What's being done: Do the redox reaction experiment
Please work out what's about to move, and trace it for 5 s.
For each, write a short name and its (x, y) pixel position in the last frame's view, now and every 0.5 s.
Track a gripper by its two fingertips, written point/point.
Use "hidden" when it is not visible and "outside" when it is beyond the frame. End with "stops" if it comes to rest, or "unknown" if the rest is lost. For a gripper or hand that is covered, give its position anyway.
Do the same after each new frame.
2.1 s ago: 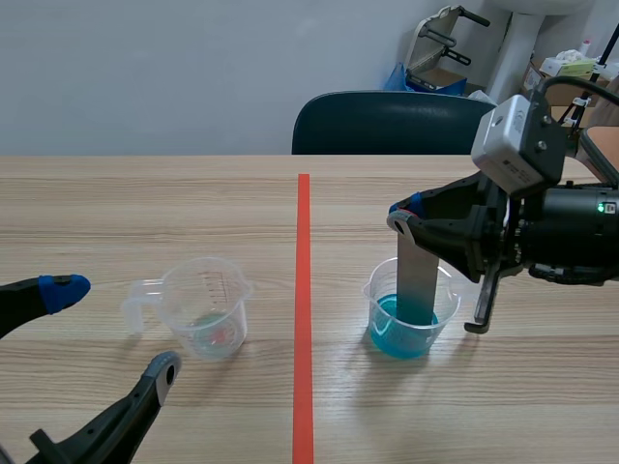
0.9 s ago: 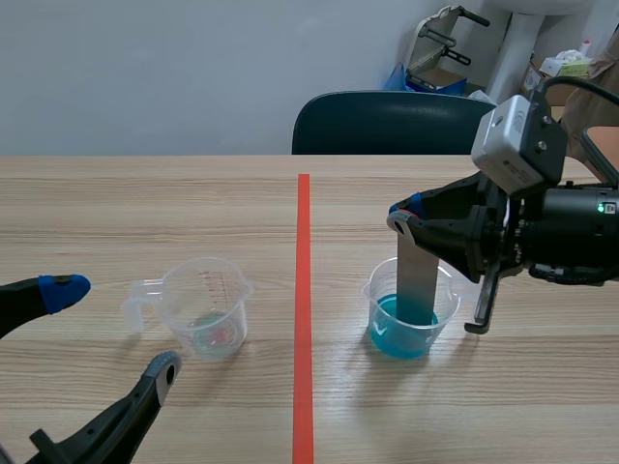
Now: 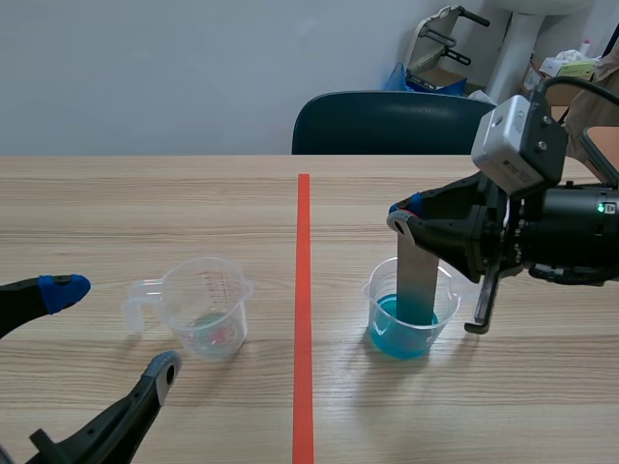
metal strip with red clip: (416, 272) (416, 272) (416, 272) (416, 272) (416, 272) (416, 272) (413, 270) (403, 260) (398, 240) (416, 178) (423, 148)
robot's right gripper: (397, 218)/(398, 216) (397, 218)/(398, 216) (397, 218)/(398, 216) (397, 218)/(398, 216) (397, 218)/(398, 216) (397, 218)/(398, 216) (397, 218)/(398, 216) (378, 185)/(379, 183) (373, 145)/(374, 142) (397, 61)/(398, 57) (412, 3)/outside

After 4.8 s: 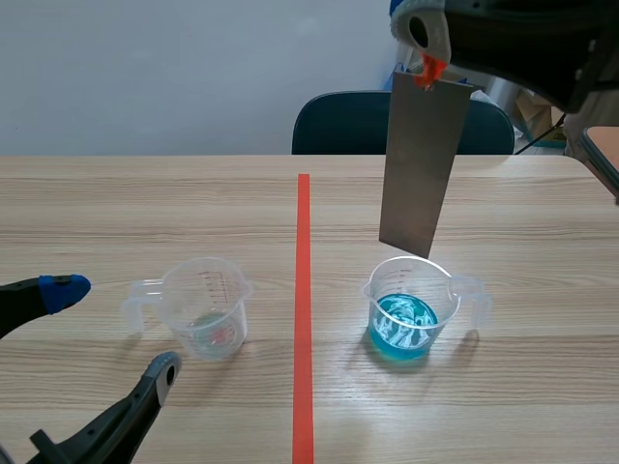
robot's left gripper: (81, 292)/(162, 352) (81, 292)/(162, 352) (81, 292)/(162, 352) (81, 292)/(162, 352) (81, 292)/(162, 352) (81, 292)/(162, 352) (81, 292)/(162, 352) (81, 292)/(162, 352) (81, 292)/(162, 352) (82, 293)/(162, 353) (177, 291)/(177, 291)

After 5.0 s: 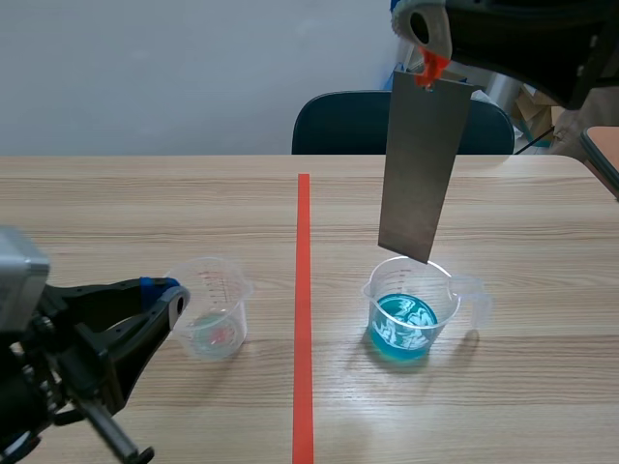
robot's left gripper: (177, 291)/(177, 291) (284, 252)/(284, 252) (339, 261)/(339, 261) (322, 264)/(322, 264) (252, 289)/(252, 289) (137, 322)/(182, 360) (93, 314)/(169, 387) (98, 316)/(177, 388) stops

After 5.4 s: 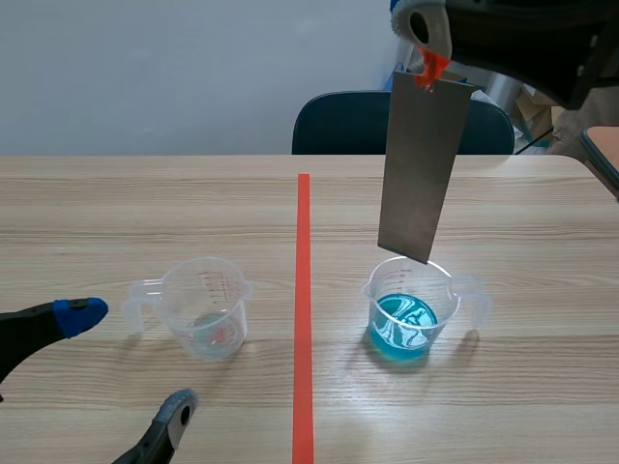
metal strip with red clip: (423, 149) (423, 149) (423, 149) (423, 149) (423, 149) (384, 143) (346, 136) (279, 140) (212, 143) (157, 147) (155, 154)
robot's left gripper: (98, 316)/(177, 388) (98, 316)/(177, 388) (98, 316)/(177, 388) (95, 314)/(175, 385) (95, 314)/(175, 385) (95, 314)/(175, 385) (95, 314)/(175, 385) outside/(86, 381) outside/(29, 432) outside outside
robot's right gripper: (412, 3)/outside (412, 3)/outside (412, 3)/outside (412, 3)/outside (412, 3)/outside outside outside (183, 1)/outside outside (53, 18)/(54, 16) (50, 35)/(51, 33)

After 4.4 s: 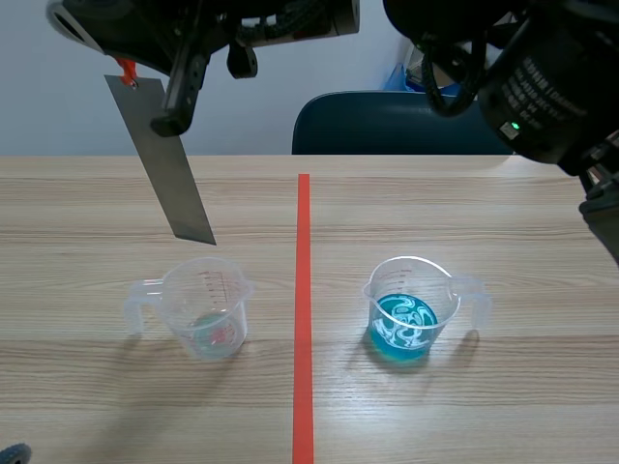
metal strip with red clip: (158, 146) (155, 153) (153, 160) (151, 167) (152, 168) (153, 169) (153, 170) (154, 171) (159, 181) (171, 204) (183, 227)
robot's right gripper: (59, 4)/(60, 1) (50, 35)/(51, 32) (50, 35)/(51, 33) (50, 35)/(51, 33) (50, 35)/(51, 33) (50, 35)/(51, 33) (51, 45)/(52, 43) (48, 44)/(49, 41) (51, 47)/(53, 45) (80, 65)/(81, 62) (106, 137)/(106, 135)

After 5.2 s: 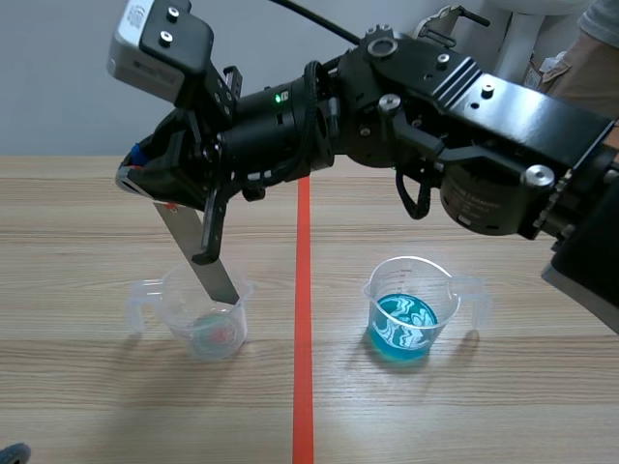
metal strip with red clip: (188, 236) (189, 258) (188, 267) (182, 300) (172, 311) (172, 318) stops
robot's right gripper: (125, 172)/(126, 170) (130, 182)/(130, 180) (134, 226)/(134, 223) (128, 275)/(130, 180) (86, 299)/(96, 188) (79, 329)/(103, 220) (86, 326)/(111, 219) stops

